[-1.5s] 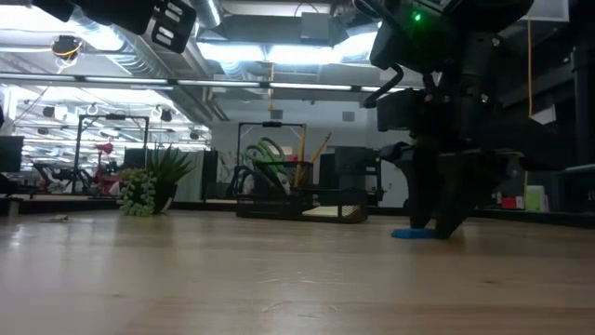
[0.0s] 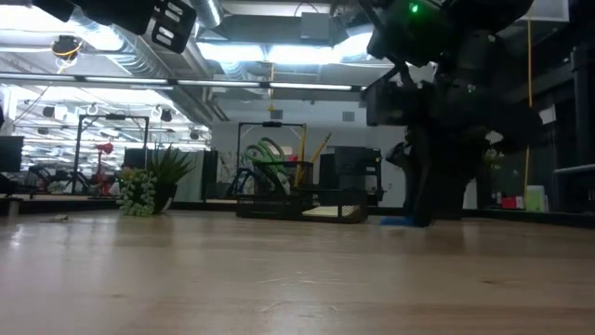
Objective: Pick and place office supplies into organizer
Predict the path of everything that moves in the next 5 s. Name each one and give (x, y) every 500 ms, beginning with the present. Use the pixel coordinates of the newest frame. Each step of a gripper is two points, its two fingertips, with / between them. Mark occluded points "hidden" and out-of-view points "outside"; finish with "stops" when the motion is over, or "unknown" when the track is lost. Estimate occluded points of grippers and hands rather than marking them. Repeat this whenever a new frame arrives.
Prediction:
blue eraser: (403, 221) (342, 165) (281, 109) (264, 128) (265, 167) (266, 177) (266, 178) (268, 193) (271, 205) stops
robot's right gripper: (420, 228)/(413, 228) (362, 174)/(358, 177) (283, 107)/(286, 112) (273, 120)/(277, 123) (269, 174)/(274, 175) (272, 181)/(277, 182) (273, 182)/(279, 183) (272, 181)/(279, 182) (267, 176)/(276, 178) (284, 128)/(287, 131) (337, 147)/(336, 148)

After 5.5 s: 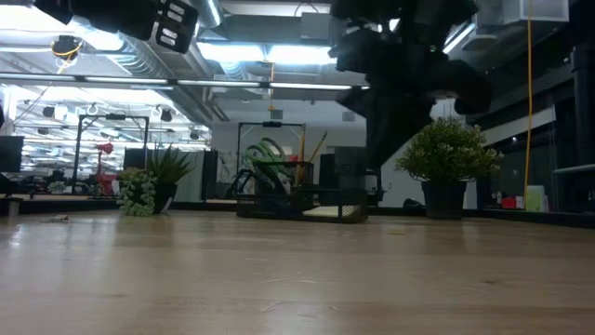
robot's left gripper: (154, 9)/(153, 9) (150, 16)/(149, 16) (144, 25)/(144, 25) stops
robot's right gripper: (373, 169)/(371, 169) (404, 177)/(403, 177) (374, 185)/(369, 184) (408, 218)/(387, 211) (405, 220)/(383, 212) (408, 220)/(385, 213) (412, 227)/(389, 221) (404, 234)/(383, 226) (403, 232)/(382, 227) (409, 248)/(388, 244) (417, 249)/(396, 246)

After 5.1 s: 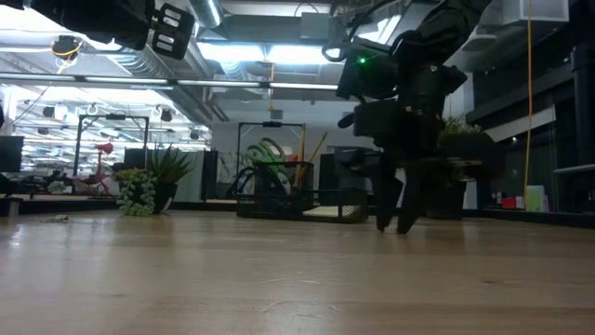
small gold binder clip: (393, 230) (383, 230) (371, 229) (362, 228) (361, 228) (361, 228) (361, 228) (361, 228) (360, 228) (358, 226) (355, 221)
robot's right gripper: (417, 249)/(396, 246) (398, 246)/(391, 245) (379, 237)/(372, 236) (353, 213)/(350, 213) (367, 217)/(364, 216) (367, 215)/(353, 215) (370, 235)/(358, 233) (383, 239)/(370, 237) (379, 240)/(369, 237) (377, 239)/(371, 238) (360, 224)/(357, 224)

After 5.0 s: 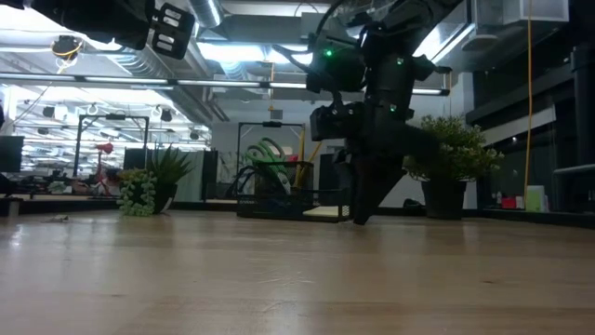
small gold binder clip: (355, 221) (350, 219) (325, 197) (289, 162) (279, 160) (274, 175) (271, 189) (271, 190) (271, 203) hidden hidden
robot's right gripper: (360, 224)/(357, 224) (356, 221)/(353, 220) (338, 213)/(336, 213) (286, 154)/(287, 155) (276, 146)/(277, 147) (267, 164)/(269, 165) (272, 189)/(275, 189) stops

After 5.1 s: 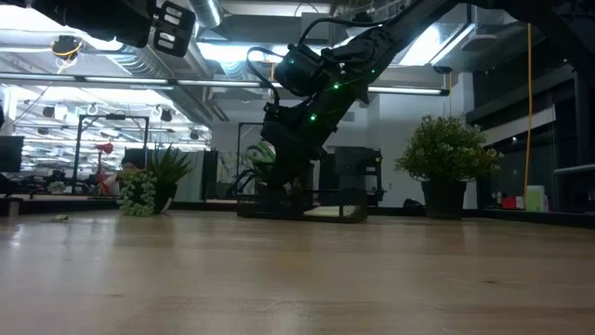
robot's left gripper: (145, 24)/(145, 24) (145, 24)/(145, 24) (145, 24)/(144, 24) (192, 82)/(191, 82) (173, 100)/(173, 100) (175, 106)/(175, 106) (154, 140)/(154, 139) (89, 165)/(95, 162) (85, 167)/(96, 163) (91, 170)/(103, 167) (58, 202)/(76, 205)
robot's right gripper: (271, 186)/(275, 186) (269, 186)/(277, 186) (267, 169)/(272, 169) (270, 137)/(270, 137) (298, 130)/(298, 130) (333, 112)/(333, 113) (348, 118)/(348, 119) (351, 118)/(351, 119) (352, 117)/(352, 117) (355, 127)/(355, 128) (355, 127)/(355, 128)

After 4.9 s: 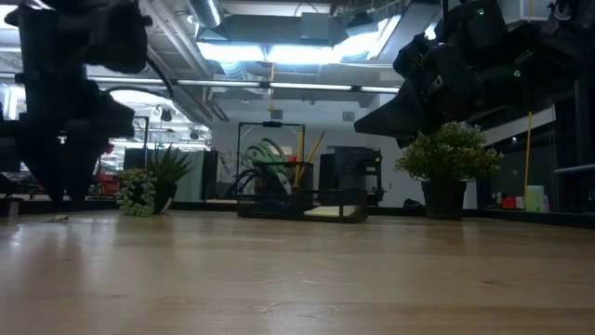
small gold binder clip: (58, 219) (58, 219) (58, 219) (58, 219) (58, 219) (58, 219) (58, 219) (59, 219) (90, 205) (177, 169) (232, 158)
robot's left gripper: (61, 197)/(79, 199) (52, 213)/(71, 217) (59, 212)/(78, 217) (49, 221)/(69, 225) (48, 219)/(68, 221) (50, 218)/(70, 221) (57, 219)/(67, 220) (61, 218)/(69, 219) (92, 205)/(98, 205) (176, 167)/(182, 165) (237, 133)/(242, 130)

